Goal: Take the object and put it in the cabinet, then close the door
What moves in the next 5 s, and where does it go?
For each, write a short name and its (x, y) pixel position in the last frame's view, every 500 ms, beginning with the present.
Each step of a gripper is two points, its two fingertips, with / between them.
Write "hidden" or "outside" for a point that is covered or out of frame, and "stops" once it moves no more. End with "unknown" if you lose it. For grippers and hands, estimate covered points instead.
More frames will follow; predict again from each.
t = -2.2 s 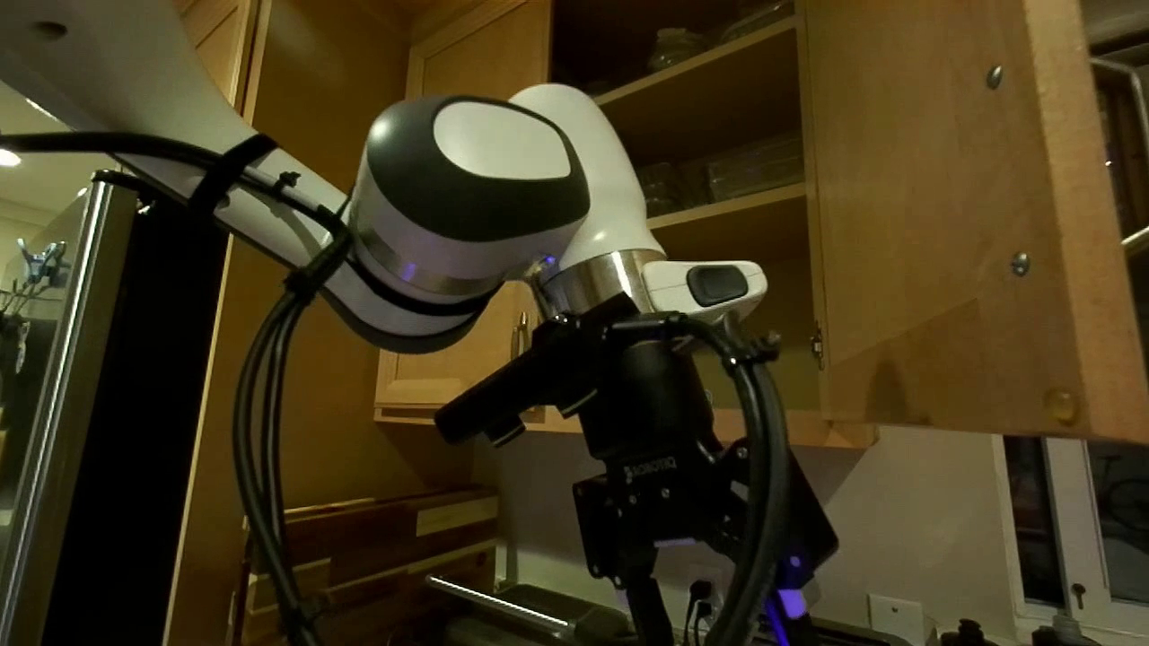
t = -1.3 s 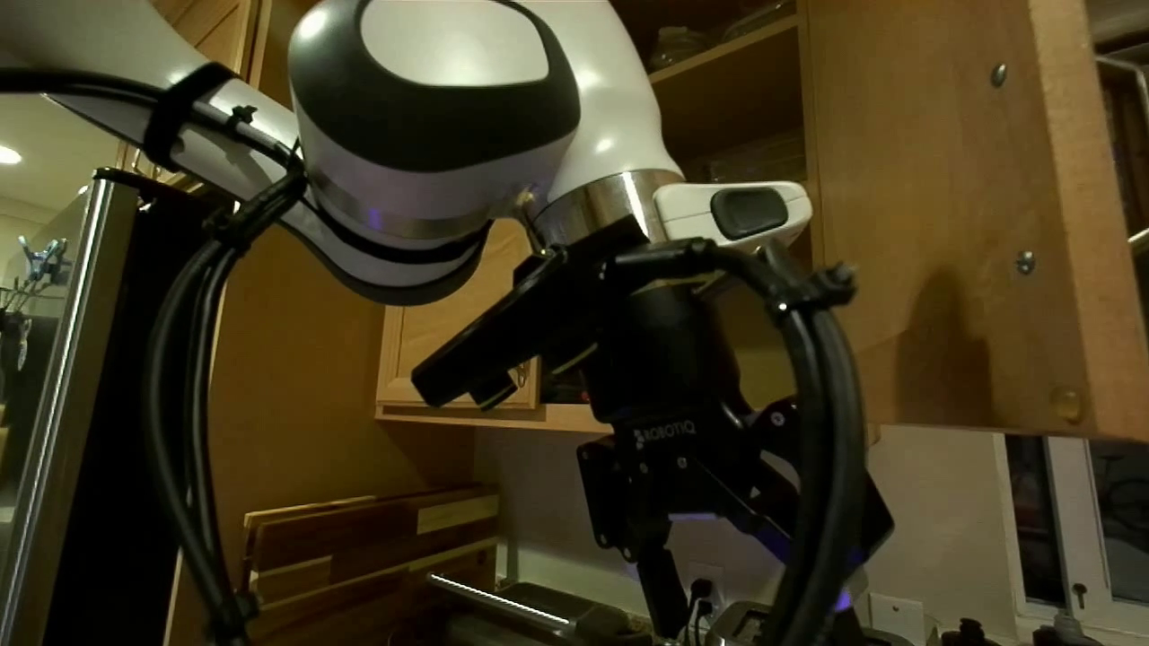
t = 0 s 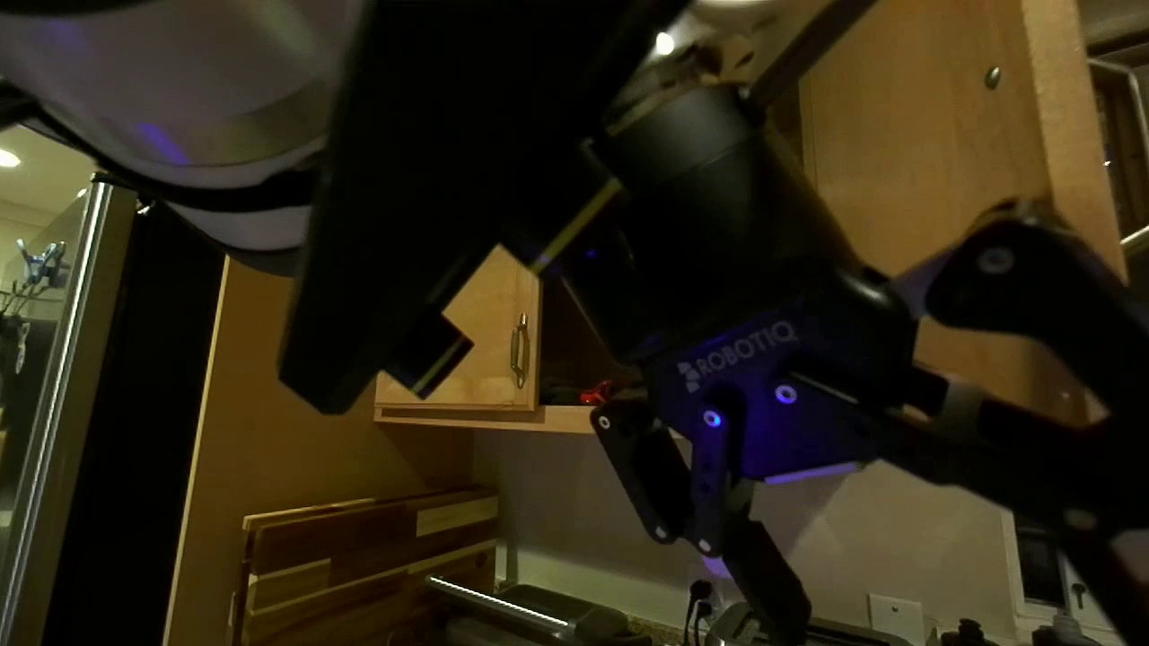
wooden cabinet door: (951, 158) (951, 158) (951, 158) (928, 150) (841, 140) (749, 145) (692, 153) (656, 158) stops
gripper: outside/(814, 632) outside/(885, 530) outside/(917, 463) outside/(888, 470) (969, 418)/(771, 492) (767, 403)/(622, 481) (618, 385)/(498, 458) (546, 372)/(449, 433) (588, 421)/(484, 475) (700, 527)/(566, 570) (797, 518)/(655, 561)

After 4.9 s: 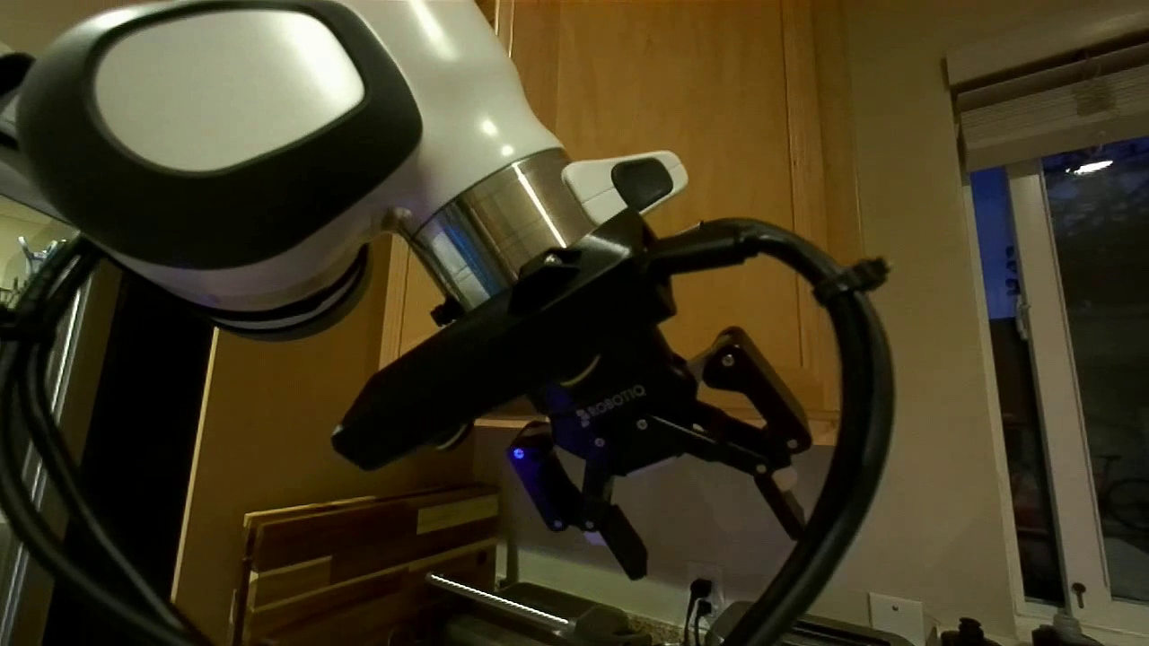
gripper: (790, 529)/(646, 569) (798, 433)/(675, 491) (717, 358)/(620, 425) (623, 316)/(550, 380) (556, 340)/(490, 394) (578, 381)/(504, 433) (578, 509)/(474, 556) (571, 522)/(466, 567) (503, 481)/(417, 506) (527, 396)/(491, 410) (532, 391)/(501, 404)

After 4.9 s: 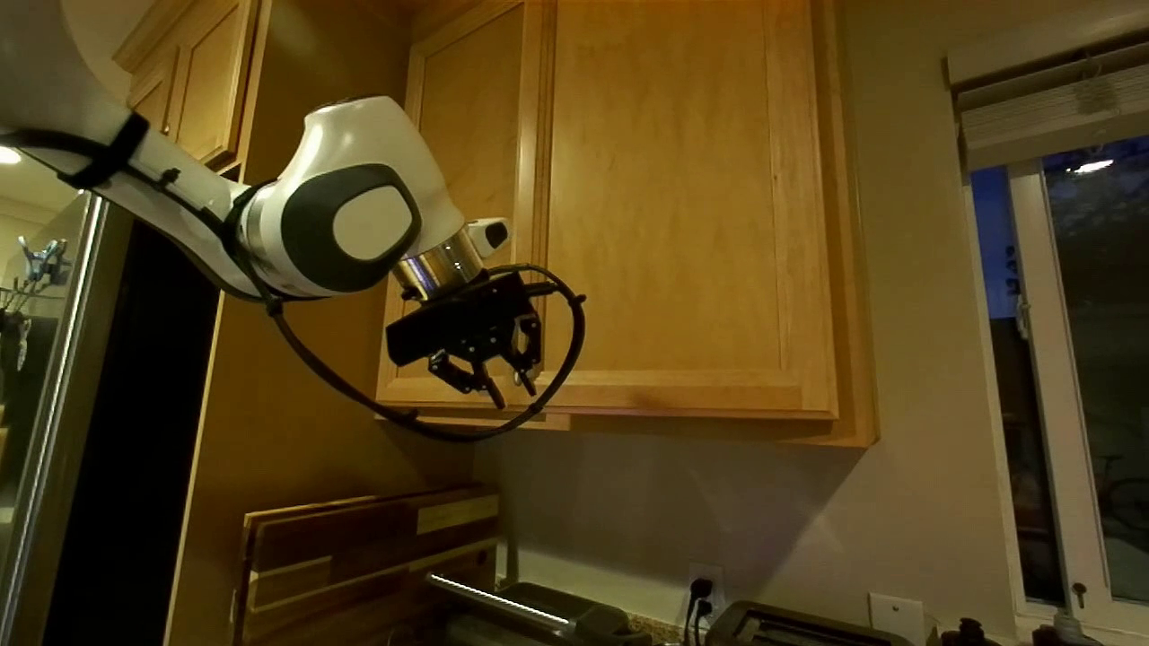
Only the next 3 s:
gripper: (530, 392)/(504, 404) (535, 386)/(501, 397) (529, 377)/(528, 377) (545, 366)/(543, 365) (535, 379)/(533, 379) (473, 427)/(467, 425) (492, 455)/(455, 455)

